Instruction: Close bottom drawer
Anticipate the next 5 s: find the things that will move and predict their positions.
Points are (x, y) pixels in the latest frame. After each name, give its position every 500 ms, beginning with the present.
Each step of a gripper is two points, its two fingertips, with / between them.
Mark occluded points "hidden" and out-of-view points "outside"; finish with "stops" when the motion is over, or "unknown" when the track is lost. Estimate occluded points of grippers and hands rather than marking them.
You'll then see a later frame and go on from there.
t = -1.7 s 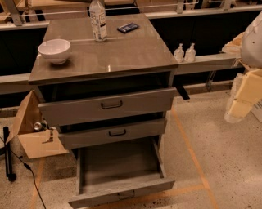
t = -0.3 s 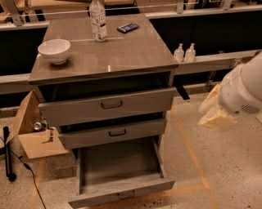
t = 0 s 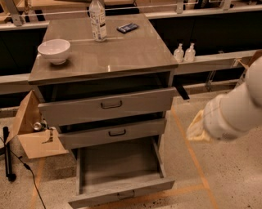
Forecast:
robot gripper with yellow fingers: (188, 138)/(187, 134) (177, 157)/(176, 151) (172, 171)/(171, 165) (168, 182)/(166, 176) (158, 192)/(156, 187) (157, 187)/(156, 182) (157, 183)/(156, 178) (156, 182)/(155, 176) (153, 186)/(153, 182) (148, 192)/(149, 188) (146, 197)/(147, 193)

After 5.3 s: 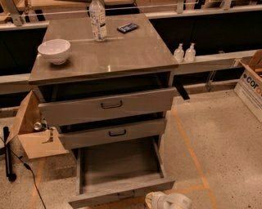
gray wooden drawer with black handle: (120, 172) (120, 172) (120, 172) (120, 170) (119, 166) (118, 161) (117, 157) (116, 153) (116, 151) stops
robot gripper with yellow fingers: (146, 200)/(147, 196) (145, 197)/(147, 193) (145, 195)/(147, 191) (145, 191)/(147, 187) (145, 182)/(148, 179) (141, 175)/(143, 171) (136, 167)/(138, 164) (133, 161)/(135, 158) (132, 158)/(134, 156) (134, 156)/(136, 153) (134, 155)/(136, 153)

